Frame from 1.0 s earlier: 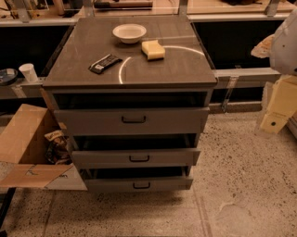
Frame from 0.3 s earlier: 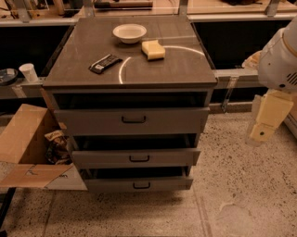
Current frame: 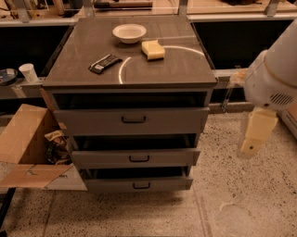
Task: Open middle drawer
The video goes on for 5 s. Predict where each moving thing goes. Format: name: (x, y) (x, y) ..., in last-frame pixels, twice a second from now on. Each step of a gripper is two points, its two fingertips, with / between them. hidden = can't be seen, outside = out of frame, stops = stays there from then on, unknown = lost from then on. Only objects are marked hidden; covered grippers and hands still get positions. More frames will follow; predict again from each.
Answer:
robot gripper with yellow fingers: (230, 80)/(244, 157) (204, 112)/(222, 182) (195, 118)/(213, 186) (188, 128)/(205, 190) (181, 138)/(197, 194) (175, 142)/(189, 194) (169, 145)/(183, 193) (167, 147)/(182, 192) (166, 148)/(181, 191) (166, 144)/(178, 187) (166, 144)/(175, 184)

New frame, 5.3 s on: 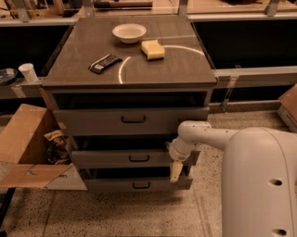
gray drawer with black handle: (136, 155) (136, 156) (136, 162) (136, 162) (136, 161) (136, 161) (136, 161) (136, 162) (136, 166) (136, 174) (136, 176)
robot gripper with yellow fingers: (166, 144)/(173, 182) (166, 148)/(169, 173) (165, 156)/(168, 170) (165, 157)/(167, 170) (164, 156)/(167, 169) (163, 146)/(169, 179) (163, 148)/(171, 187) (163, 155)/(172, 194) (162, 163)/(170, 196) (163, 178)/(168, 193) (163, 183)/(167, 192)

